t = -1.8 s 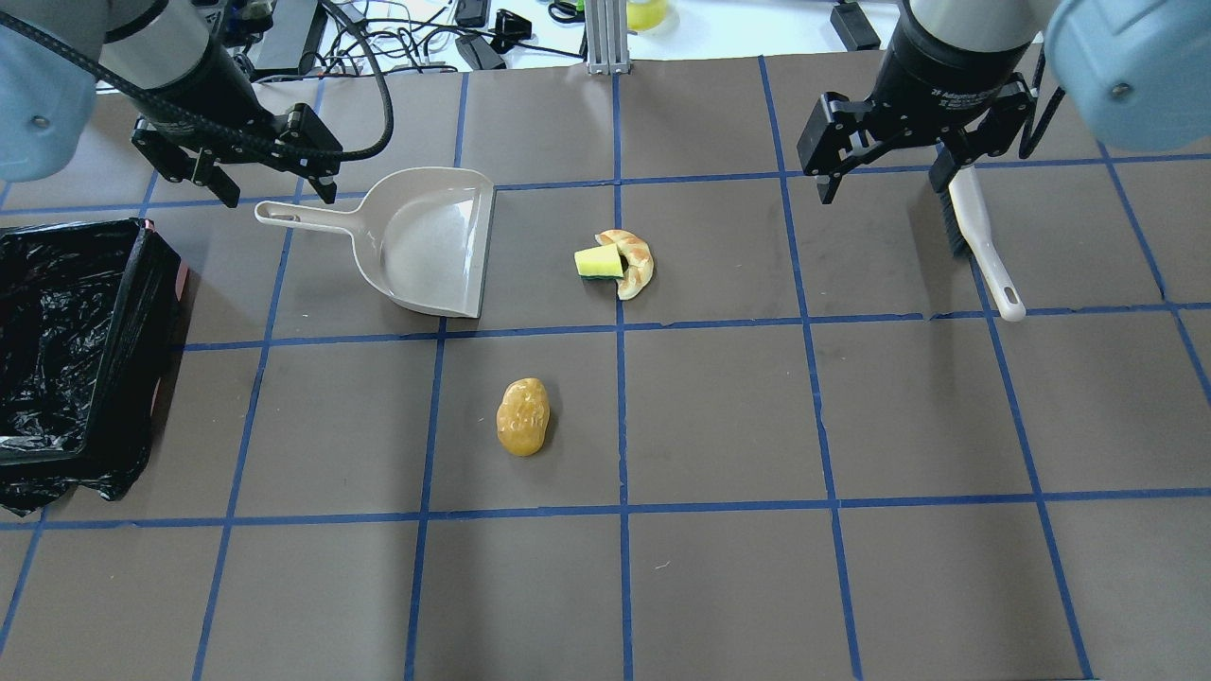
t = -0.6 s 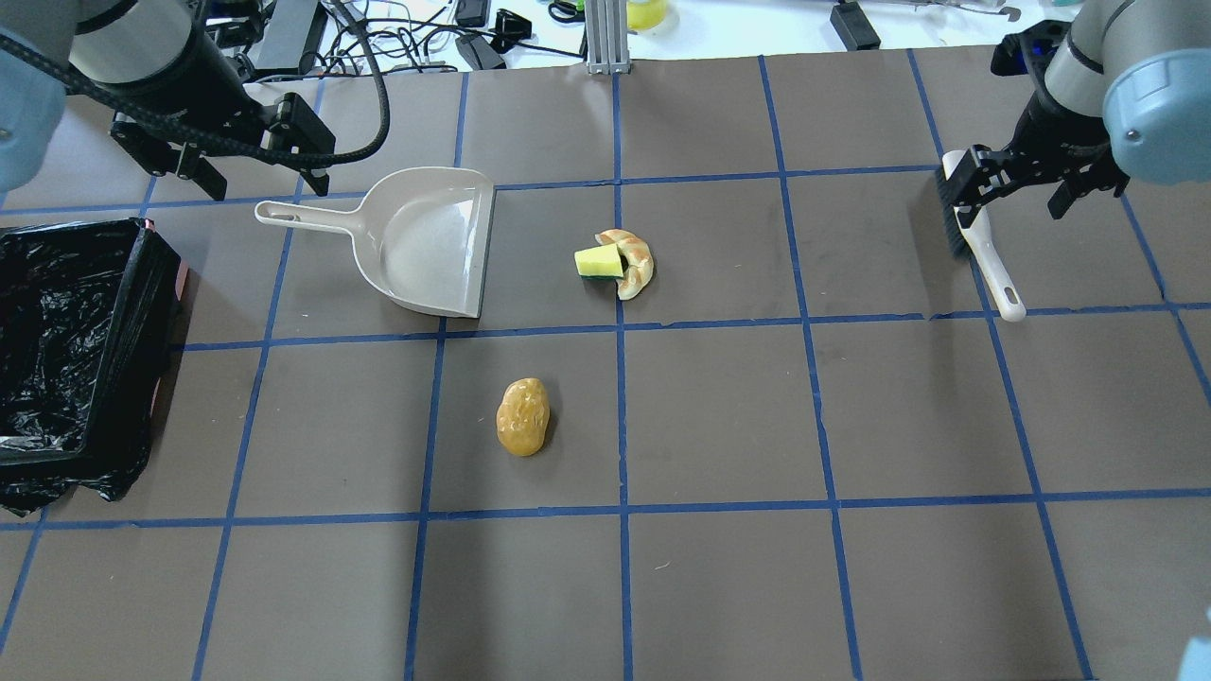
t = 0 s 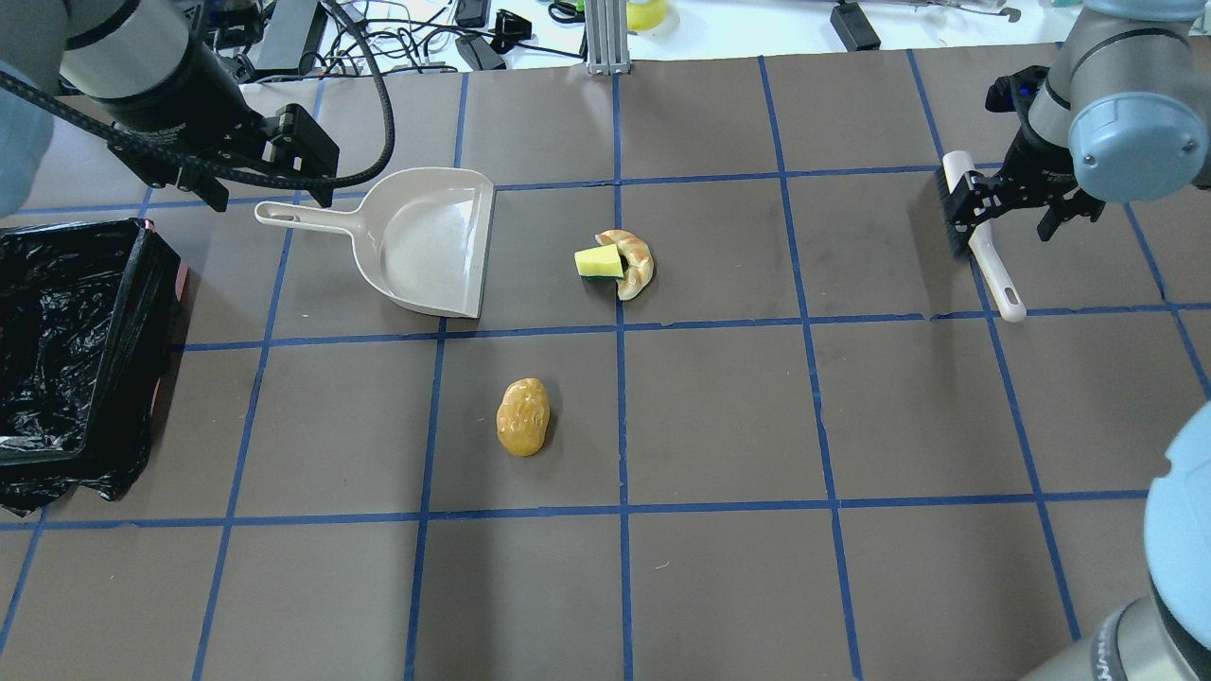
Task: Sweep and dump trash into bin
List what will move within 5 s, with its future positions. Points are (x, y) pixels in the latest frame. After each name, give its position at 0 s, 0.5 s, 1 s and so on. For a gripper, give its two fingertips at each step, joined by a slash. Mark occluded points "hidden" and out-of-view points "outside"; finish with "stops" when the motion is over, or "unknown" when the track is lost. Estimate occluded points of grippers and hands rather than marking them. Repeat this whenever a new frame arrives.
white hand brush with black bristles: (978, 231) (978, 231) (978, 231) (978, 231) (978, 226) (948, 203) (847, 211) (698, 273) (646, 280) (600, 281) (557, 275)
yellow sponge piece: (598, 263) (598, 263) (598, 263) (598, 263) (598, 263) (598, 263) (598, 263) (597, 263) (584, 259) (562, 252) (521, 240)
robot's left gripper: (235, 208)/(330, 203) (236, 207)/(329, 198) (257, 238)/(332, 190) (256, 252)/(309, 191) (271, 255)/(303, 192) (296, 243)/(316, 183) (294, 233)/(313, 176) (304, 243)/(321, 189) (310, 249)/(324, 198) (315, 232)/(320, 213) (301, 228)/(306, 209)
robot's right gripper: (964, 242)/(1039, 238) (963, 265)/(1031, 263) (974, 287)/(1020, 285) (976, 295)/(1016, 294) (988, 295)/(1008, 294) (965, 273)/(987, 271) (817, 292)/(840, 291) (705, 341)/(726, 342) (644, 365)/(665, 365) (602, 348)/(622, 349) (561, 345)/(581, 347)

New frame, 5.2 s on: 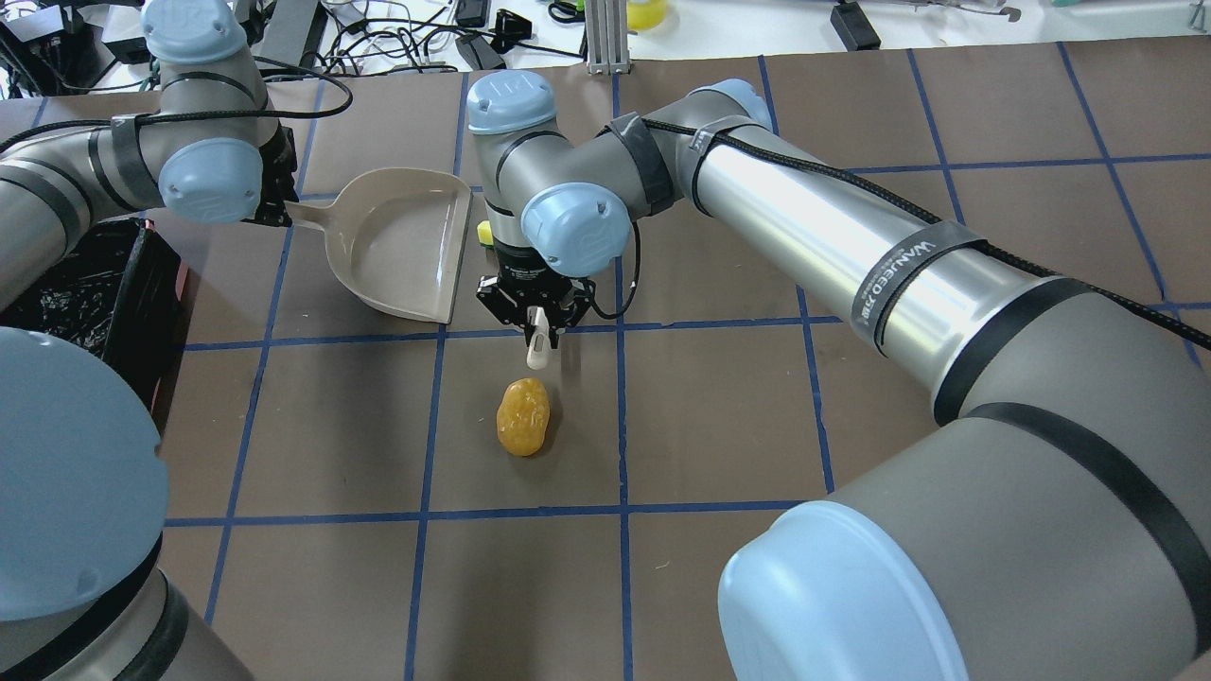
beige dustpan: (382, 240) (393, 237) (401, 234) (407, 233) (407, 233) (407, 233) (407, 234) (407, 242) (405, 281) (404, 319) (405, 347)
white hand brush with black bristles: (534, 272) (520, 270) (509, 268) (485, 267) (458, 268) (447, 261) (468, 245) (531, 236) (546, 325) (560, 414) (564, 474)
yellow sponge piece: (500, 235) (486, 231) (478, 227) (464, 225) (428, 230) (401, 234) (399, 234) (399, 242) (398, 281) (396, 319) (397, 347)
curved croissant: hidden hidden hidden hidden hidden hidden hidden (456, 235) (457, 272) (457, 310) (459, 337)
robot's left gripper: (287, 226)/(292, 207) (299, 228)/(303, 208) (303, 229)/(307, 210) (309, 226)/(313, 207) (311, 226)/(314, 207) (312, 227)/(315, 207) (311, 226)/(315, 207) (309, 230)/(313, 210) (303, 261)/(308, 242) (296, 301)/(302, 281) (298, 341)/(304, 319)
robot's right gripper: (538, 342)/(557, 344) (524, 338)/(544, 340) (509, 337)/(528, 339) (476, 336)/(496, 339) (439, 336)/(459, 339) (423, 326)/(444, 330) (443, 313)/(464, 317) (518, 298)/(539, 301) (591, 388)/(614, 391) (588, 502)/(613, 507) (569, 544)/(594, 549)

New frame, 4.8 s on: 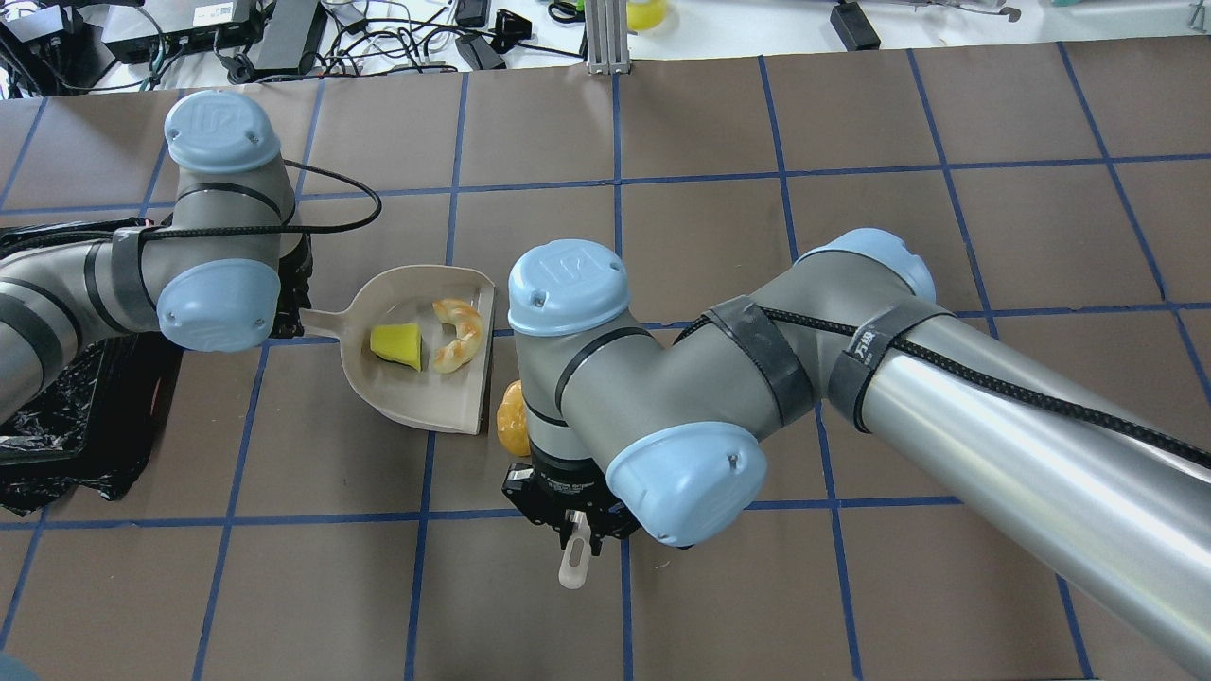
beige dustpan: (403, 344) (408, 353) (412, 361) (414, 365) (412, 365) (412, 363) (412, 363) (414, 361) (433, 344) (416, 293) (375, 258)
white hand brush with black bristles: (570, 473) (554, 477) (538, 482) (519, 475) (478, 438) (449, 406) (454, 387) (478, 366) (602, 306) (742, 236) (860, 207)
yellow sponge piece: (396, 344) (400, 353) (405, 361) (407, 365) (404, 362) (397, 350) (400, 346) (405, 342) (424, 323) (408, 277) (367, 243)
curved croissant: (458, 335) (461, 342) (464, 350) (466, 354) hidden hidden hidden hidden (475, 318) (463, 266) (419, 229)
golden-brown potato: (522, 416) hidden hidden hidden hidden hidden hidden hidden (464, 376) (445, 325) (395, 291)
robot's left gripper: (297, 332)/(303, 310) (302, 343)/(308, 320) (308, 355)/(315, 332) (309, 358)/(315, 336) (308, 356)/(314, 333) (308, 355)/(315, 332) (310, 355)/(316, 333) (311, 356)/(318, 333) (325, 332)/(332, 309) (297, 286)/(304, 263) (233, 261)/(240, 237)
robot's right gripper: (571, 539)/(596, 544) (559, 554)/(583, 559) (535, 564)/(559, 569) (510, 547)/(532, 551) (471, 514)/(493, 518) (432, 478)/(454, 482) (436, 459)/(459, 463) (476, 439)/(499, 442) (609, 381)/(633, 382) (758, 303)/(782, 304) (910, 274)/(932, 273)

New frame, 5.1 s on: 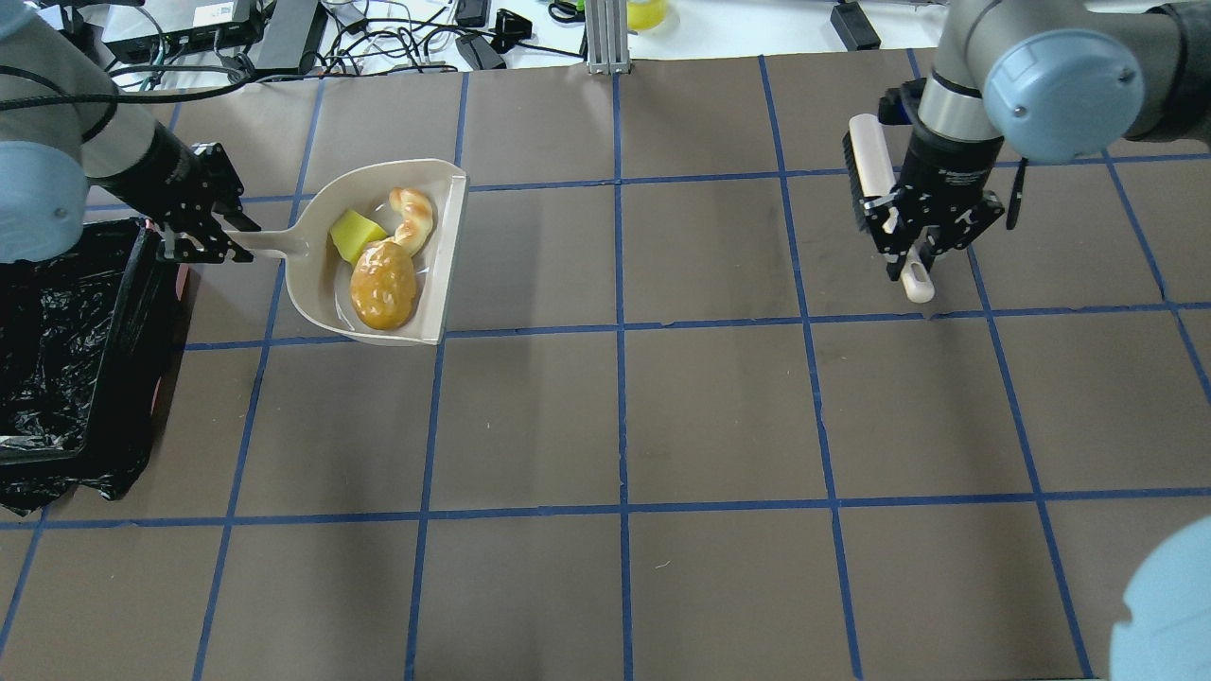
beige dustpan: (365, 252) (249, 265) (92, 304) (58, 302) (24, 300) (0, 299) (0, 290) (0, 269) (0, 270) (0, 265) (0, 256)
white hand brush with black bristles: (884, 202) (963, 208) (982, 239) (980, 243) stops
yellow sponge piece: (358, 236) (249, 245) (102, 272) hidden hidden hidden hidden hidden hidden hidden hidden
curved croissant: (409, 221) (296, 236) (151, 272) hidden hidden hidden hidden (22, 258) (15, 269) (20, 277) (95, 354)
golden-brown potato: (384, 284) (249, 306) (83, 343) (52, 322) (21, 300) (0, 285) (0, 279) (7, 289) (76, 412) stops
robot's left gripper: (213, 261)/(220, 238) (91, 268)/(102, 243) outside outside outside outside outside outside outside outside outside
robot's right gripper: (936, 271)/(958, 270) (995, 288)/(1016, 286) (1003, 307)/(1023, 305) (1000, 313)/(1022, 310) (994, 315)/(1025, 312) (989, 310)/(1032, 306) (1003, 267)/(1082, 257) (984, 208)/(1074, 190) (884, 153)/(983, 140) (876, 144)/(984, 141) (872, 122)/(979, 118)

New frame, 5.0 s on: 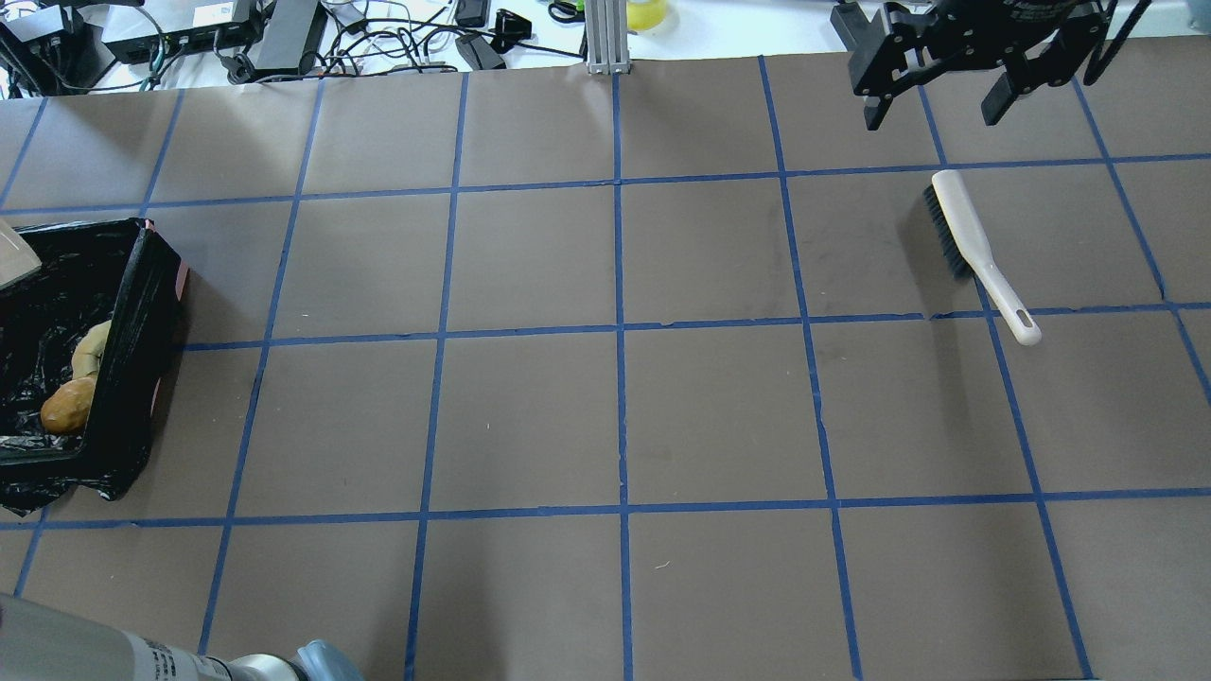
beige dustpan: (0, 257) (0, 244) (0, 231) (0, 227) hidden hidden hidden hidden hidden (60, 187) (157, 207)
robot's left gripper: outside outside outside outside outside outside outside outside outside outside (45, 102)/(72, 84)

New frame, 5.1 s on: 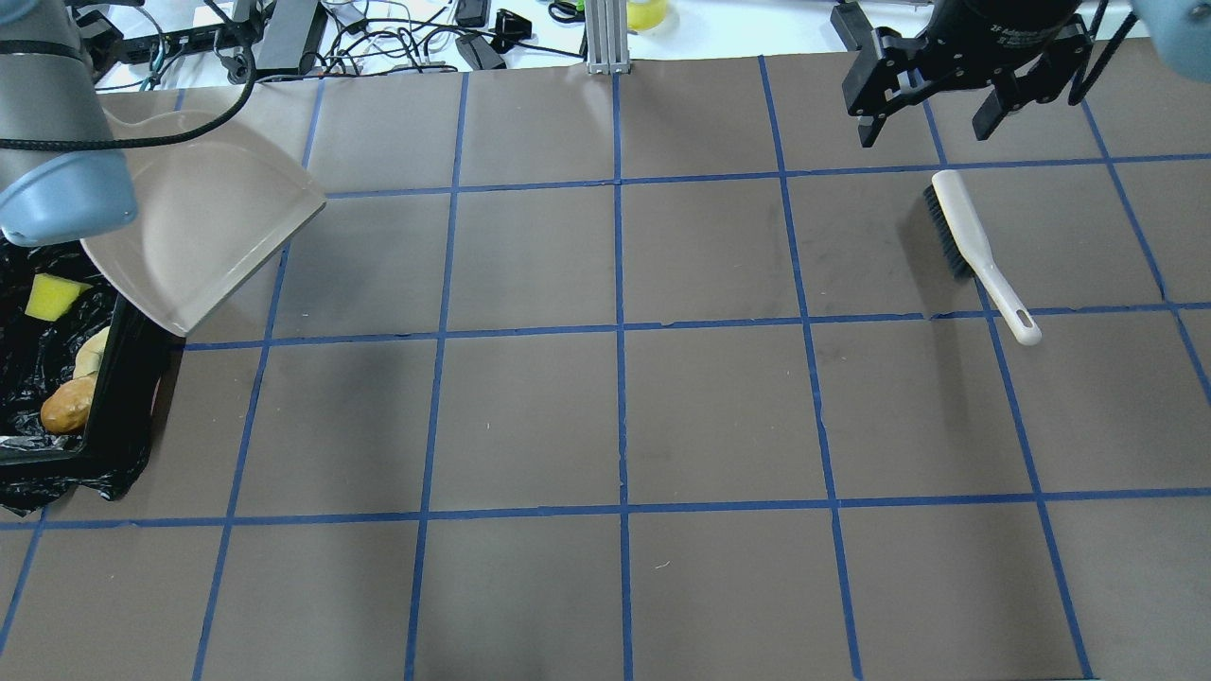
beige dustpan: (185, 212) (299, 216) (374, 220) (391, 216) (412, 219) (417, 221) (420, 223) (418, 224) (418, 233) stops
robot's left gripper: (69, 115)/(93, 96) (188, 173)/(199, 149) (266, 208)/(272, 185) (290, 212)/(294, 190) (314, 223)/(317, 203) (324, 229)/(326, 210) stops

